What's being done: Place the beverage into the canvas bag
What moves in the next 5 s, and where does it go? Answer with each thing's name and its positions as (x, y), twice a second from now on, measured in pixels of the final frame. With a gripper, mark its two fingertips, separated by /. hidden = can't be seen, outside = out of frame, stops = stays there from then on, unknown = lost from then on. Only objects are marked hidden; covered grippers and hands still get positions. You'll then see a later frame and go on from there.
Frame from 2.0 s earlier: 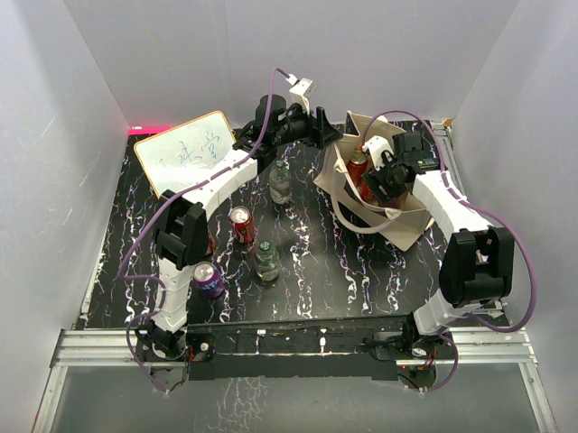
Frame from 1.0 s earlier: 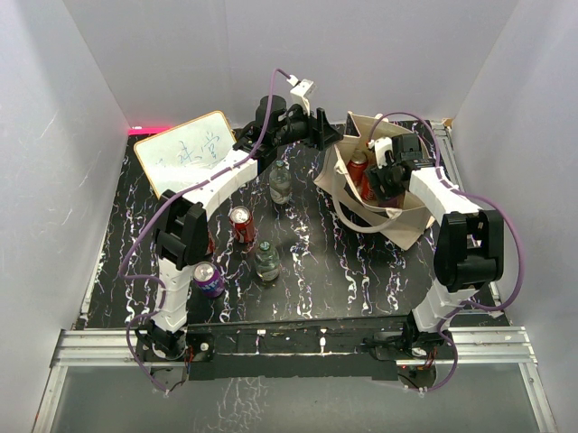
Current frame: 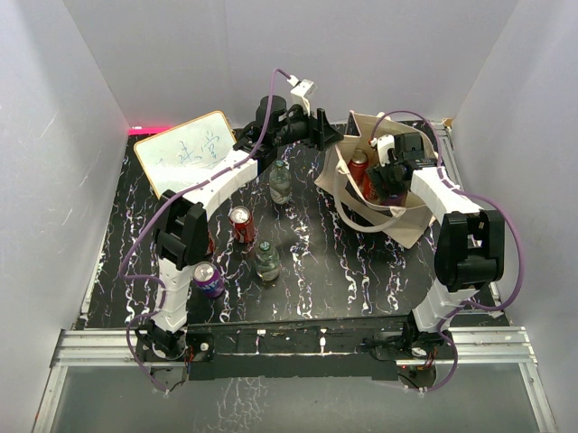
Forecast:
red cola can: (242, 225) (242, 225) (242, 225) (242, 225) (242, 225) (242, 225) (242, 225) (242, 226) (245, 220) (275, 201) (327, 175)
robot's left gripper: (331, 131)/(343, 137) (331, 131)/(343, 136) (326, 129)/(341, 135) (297, 113)/(319, 118) (222, 126)/(252, 123) (177, 140)/(206, 129) (175, 142)/(202, 130) (178, 143)/(205, 132) (184, 136)/(210, 127) (212, 133)/(232, 126) (272, 124)/(293, 124)
robot's right gripper: (382, 195)/(405, 183) (382, 184)/(407, 171) (378, 166)/(404, 152) (335, 152)/(358, 133) (270, 184)/(283, 160) (242, 222)/(253, 197) (238, 234)/(247, 210) (234, 233)/(242, 213) (234, 230)/(241, 212) (249, 170)/(261, 149) (302, 124)/(324, 102)

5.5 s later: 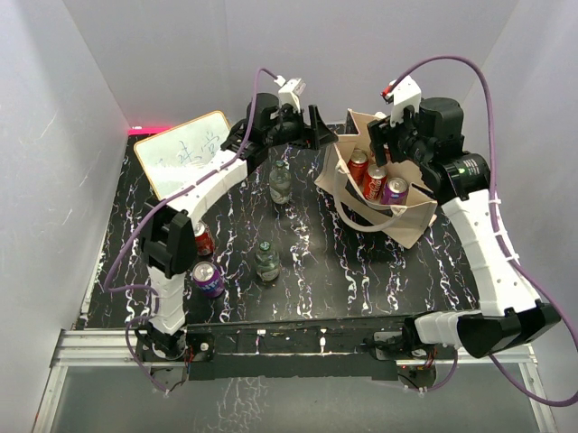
red cola can: (381, 148) (371, 158) (364, 165) (361, 169) (359, 172) (357, 176) (355, 178) (356, 178) (360, 183) stops
robot's left gripper: (320, 136)/(337, 138) (329, 149)/(344, 150) (344, 158)/(346, 159) (342, 164)/(343, 165) (339, 167)/(340, 167) (339, 168)/(339, 168) (336, 169)/(337, 170) (336, 169)/(337, 169) (338, 166)/(339, 166) stops
robot's right gripper: (372, 144)/(398, 131) (361, 157)/(385, 146) (354, 170)/(376, 159) (350, 171)/(371, 160) (346, 174)/(364, 163) (345, 178)/(362, 166) (340, 178)/(356, 165) (344, 180)/(359, 166) (353, 188)/(368, 173) (349, 181)/(363, 167) (348, 181)/(362, 167)

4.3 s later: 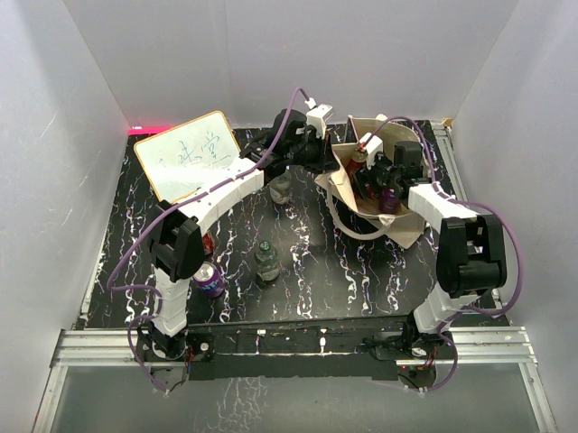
robot's left gripper: (338, 166)/(339, 166) (337, 165)/(338, 165) (339, 162)/(340, 163) (339, 162)/(340, 162) (339, 162)/(340, 162) (339, 161)/(340, 161) (337, 165)/(338, 165) (332, 167)/(335, 168) (329, 162)/(335, 166) (317, 151)/(330, 158) (234, 137)/(254, 137)
robot's right gripper: (352, 186)/(366, 172) (348, 181)/(362, 167) (348, 180)/(362, 167) (347, 181)/(364, 166) (346, 175)/(366, 161) (350, 165)/(371, 151) (365, 174)/(387, 157) (375, 214)/(392, 201) (370, 203)/(386, 192) (355, 178)/(372, 165) (286, 192)/(299, 170)

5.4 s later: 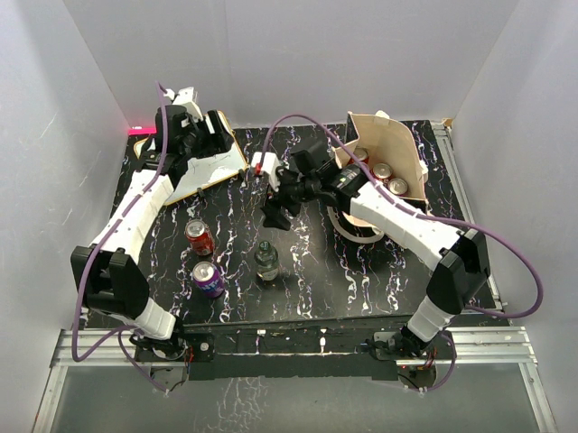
red cola can: (200, 237) (200, 237) (200, 237) (200, 237) (200, 237) (200, 237) (223, 205) (265, 193) (322, 180) (377, 167) (370, 175)
robot's left gripper: (212, 143)/(233, 138) (182, 146)/(203, 137) (159, 164)/(177, 149) (151, 164)/(167, 147) (153, 164)/(170, 148) (156, 162)/(173, 147) (168, 152)/(183, 139) (207, 144)/(222, 133) (262, 138)/(276, 133) (306, 150)/(321, 150) (307, 150)/(322, 150)
robot's right gripper: (262, 224)/(269, 198) (234, 230)/(240, 205) (196, 238)/(204, 212) (195, 246)/(203, 220) (190, 241)/(197, 217) (192, 243)/(198, 223) (209, 215)/(219, 197) (245, 134)/(263, 111) (335, 128)/(358, 110) (367, 162)/(391, 150) (360, 169)/(382, 159)

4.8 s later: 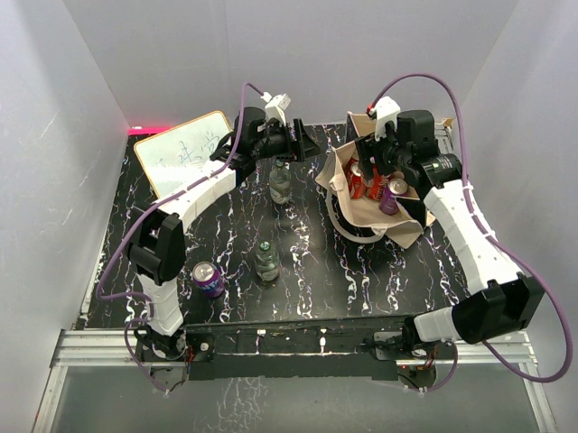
red cola can: (369, 169) (371, 182) (370, 186) stops
robot's left gripper: (308, 151)/(323, 151) (306, 149)/(321, 150) (304, 148)/(320, 149) (311, 147)/(326, 150) (321, 174)/(334, 180) (342, 174)/(348, 177) (342, 178)/(343, 179) (342, 173)/(342, 173) (338, 171)/(339, 171) (338, 165)/(338, 165) (336, 160)/(337, 160)
robot's right gripper: (361, 163)/(384, 152) (363, 179)/(385, 169) (360, 182)/(381, 174) (361, 184)/(381, 176) (360, 187)/(379, 178) (360, 189)/(379, 180) stops

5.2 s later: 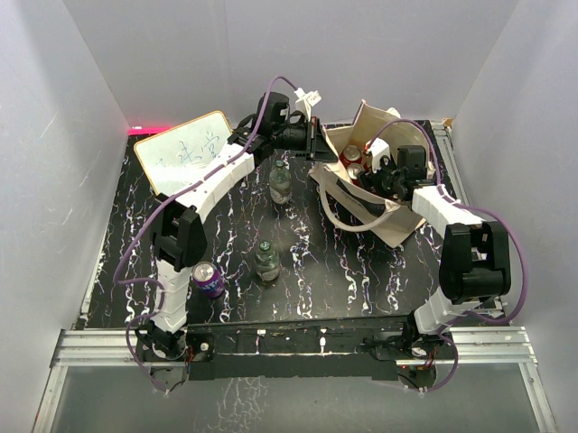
canvas bag: (375, 173) (374, 175) (373, 177) (368, 172) stops
purple soda can: hidden hidden (387, 195) (381, 191) stops
red cola can: (355, 178) (353, 178) (349, 177) (340, 173) stops
red cola can: (369, 189) (369, 189) (366, 189) (360, 186) (358, 184) stops
red cola can: (351, 160) (350, 160) (350, 160) (343, 156) stops
robot's left gripper: (337, 158)/(337, 158) (331, 164)/(332, 164) (328, 169)/(329, 169) (327, 168)/(328, 169) (324, 166)/(325, 166) (323, 163)/(324, 163) (322, 162)/(323, 162) (322, 159)/(323, 159) (322, 158)/(323, 158) (323, 162)/(324, 162) (324, 165)/(325, 165)
robot's right gripper: (362, 193)/(378, 181) (360, 193)/(376, 181) (356, 193)/(372, 180) (349, 187)/(365, 175) (346, 184)/(362, 172) (348, 186)/(364, 172) (346, 182)/(365, 167) (347, 167)/(368, 152) (364, 169)/(384, 156) (388, 191)/(405, 179) (395, 195)/(412, 182)

